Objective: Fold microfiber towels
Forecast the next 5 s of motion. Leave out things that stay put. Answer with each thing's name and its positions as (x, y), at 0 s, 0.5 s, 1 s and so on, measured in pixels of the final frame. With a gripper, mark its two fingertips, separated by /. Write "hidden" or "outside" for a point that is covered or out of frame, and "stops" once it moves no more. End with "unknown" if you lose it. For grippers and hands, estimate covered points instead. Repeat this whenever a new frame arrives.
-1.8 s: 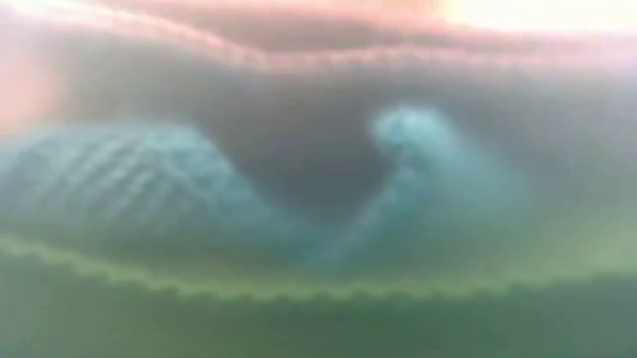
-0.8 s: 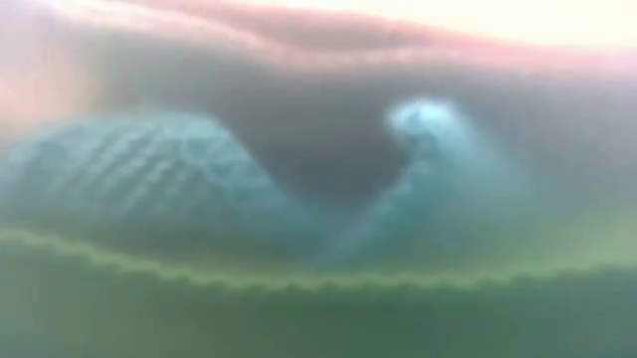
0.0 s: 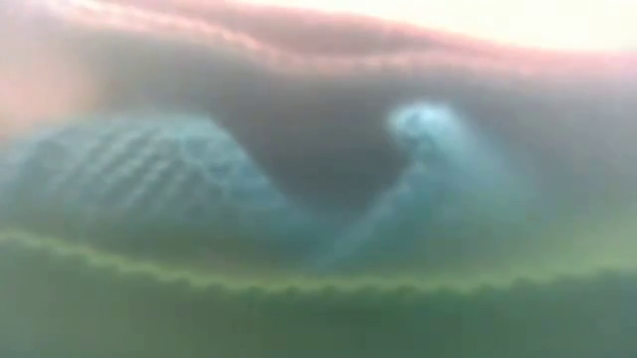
orange microfiber towel: hidden hidden (388, 18) (347, 38) (341, 43) (343, 45) (343, 45) (343, 45) (346, 45) (352, 47) (353, 48)
gray microfiber towel: (336, 99) (336, 99) (323, 114) (319, 133) (323, 139) (328, 141) (328, 141) (328, 141) (330, 141) (336, 141) (336, 141)
green microfiber towel: (330, 298) (330, 298) (323, 293) (319, 283) (323, 279) (328, 278) (328, 278) (328, 278) (330, 278) (336, 278) (336, 278)
blue microfiber towel: (271, 187) (271, 187) (194, 187) (140, 201) (138, 204) (147, 205) (147, 205) (147, 205) (150, 205) (156, 205) (157, 205)

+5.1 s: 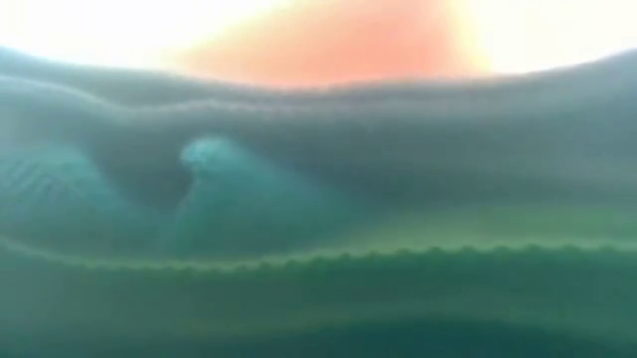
orange microfiber towel: (353, 48) hidden hidden hidden hidden hidden hidden hidden (508, 127) (508, 127) (508, 133)
gray microfiber towel: (336, 141) (365, 110) (385, 85) (373, 85) (373, 85) (368, 86) (341, 96) (315, 106) (299, 111) stops
green microfiber towel: (336, 278) (326, 314) (318, 342) (318, 336) (318, 336) (321, 329) (333, 294) (346, 258) (353, 237) stops
blue microfiber towel: (157, 205) (241, 202) (308, 199) (304, 199) (304, 199) (315, 199) (370, 202) (425, 205) (458, 207) stops
right gripper: outside outside outside outside outside outside outside outside (457, 81)/(498, 88) (493, 98)/(537, 103) (533, 115)/(574, 119)

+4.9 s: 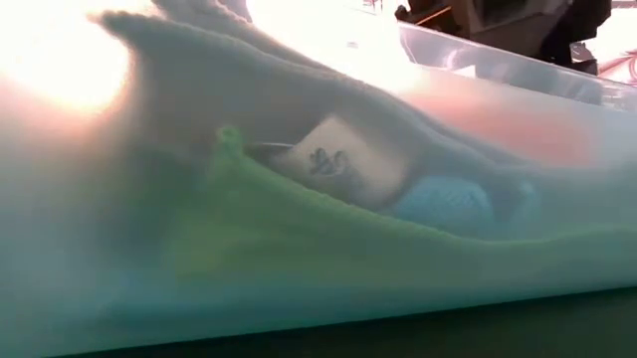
orange microfiber towel: (508, 133) (508, 133) (508, 133) (511, 121) (515, 109) (513, 103) (508, 107) stops
gray microfiber towel: (299, 111) (299, 111) (299, 111) (294, 111) (289, 110) stops
green microfiber towel: (353, 237) (353, 237) (353, 237) (349, 237) (344, 237) stops
right gripper: (527, 114)/(567, 119) (557, 119)/(602, 119) (557, 129)/(597, 134) (561, 119)/(594, 122) (564, 108)/(590, 109) (560, 104)/(580, 104) (552, 109)/(572, 109) (564, 105)/(584, 105) (567, 102)/(593, 102) (552, 86)/(591, 85) (518, 57)/(571, 56)

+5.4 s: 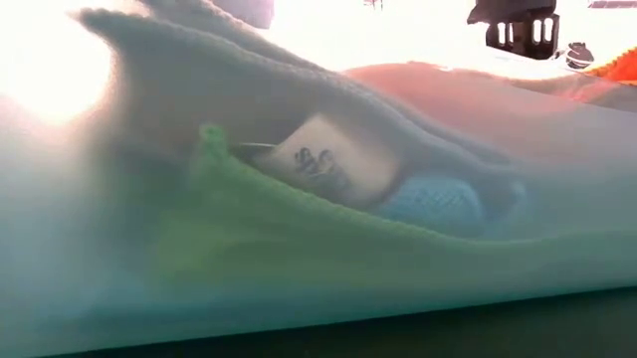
orange microfiber towel: (508, 111) (508, 111) (508, 111) (508, 111) (508, 111) (502, 114) (498, 115) (498, 115) (438, 95) (414, 89) (403, 87)
right gripper: (498, 55)/(547, 60) (489, 49)/(540, 58) (483, 46)/(535, 58) (481, 45)/(534, 57) (478, 45)/(530, 57) stops

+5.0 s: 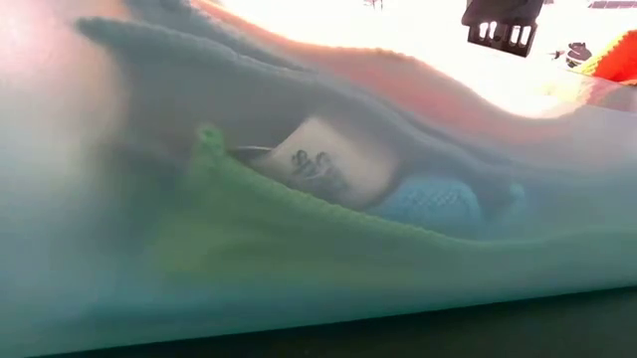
translucent teal plastic bin: (309, 175) (309, 175) (297, 175) (297, 175) (305, 176) (318, 177) (322, 177) (327, 177) (338, 179) stops
orange microfiber towel: (403, 87) (393, 86) (414, 103) (438, 113) (425, 107) (411, 103) (439, 111) (470, 117) (478, 121) (474, 121) (472, 121)
gray microfiber towel: (285, 109) (285, 109) (265, 109) (265, 109) (301, 116) (353, 127) (359, 130) (363, 132) (374, 137) stops
green microfiber towel: (340, 237) (340, 237) (322, 237) (322, 237) (357, 237) (405, 237) (411, 237) (414, 236) (422, 235) stops
blue microfiber towel: (448, 205) (448, 205) (430, 205) (430, 205) (459, 206) (499, 207) (501, 208) (502, 208) (508, 210) stops
left gripper: outside outside outside outside outside outside outside (203, 46)/(234, 46) (197, 72)/(230, 72) (191, 95)/(219, 95) (186, 117)/(211, 117)
right gripper: (473, 44)/(526, 57) (473, 44)/(526, 57) (476, 61)/(526, 71) (481, 91)/(527, 97) (472, 109)/(515, 114) (458, 114)/(498, 119) (464, 116)/(502, 121) (474, 120)/(508, 125) (478, 124)/(508, 127) (482, 124)/(510, 127) (490, 124)/(515, 127)

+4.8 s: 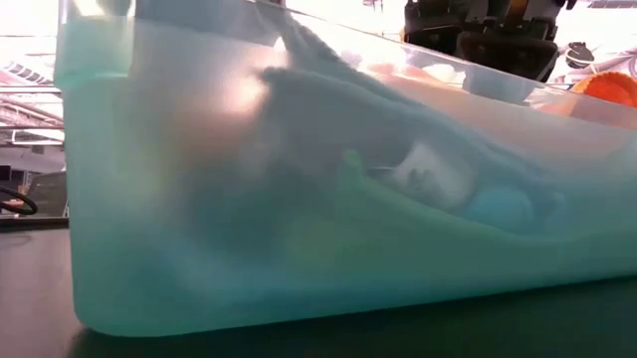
orange microfiber towel: (468, 121) (478, 121) (486, 116) (496, 111) (496, 113) (496, 113) (496, 113) (496, 113) (501, 109) stops
gray microfiber towel: (374, 137) (374, 137) (374, 137) (374, 137) (382, 139) (383, 139) (383, 139) (383, 139) (394, 135) stops
green microfiber towel: (422, 235) (422, 235) (422, 235) (422, 235) (428, 235) (429, 235) (429, 235) (429, 235) (439, 236) stops
blue microfiber towel: (508, 210) (508, 210) (508, 210) (508, 210) (511, 209) (512, 209) (512, 209) (512, 209) (524, 208) stops
left gripper: (194, 119)/(219, 119) (174, 114)/(199, 114) (182, 73)/(216, 73) (219, 65)/(254, 65) (223, 69)/(262, 69) (234, 76)/(270, 76) (224, 89)/(265, 89) (208, 94)/(253, 94) (204, 76)/(249, 76) (196, 60)/(240, 60) (184, 40)/(224, 40)
right gripper: (488, 124)/(513, 127) (493, 124)/(518, 127) (534, 124)/(555, 127) (567, 129)/(592, 131) (501, 104)/(534, 109) (455, 78)/(496, 84) (437, 72)/(480, 77) (436, 75)/(478, 80) (434, 72)/(476, 78) (430, 70)/(471, 76) (428, 80)/(468, 86)

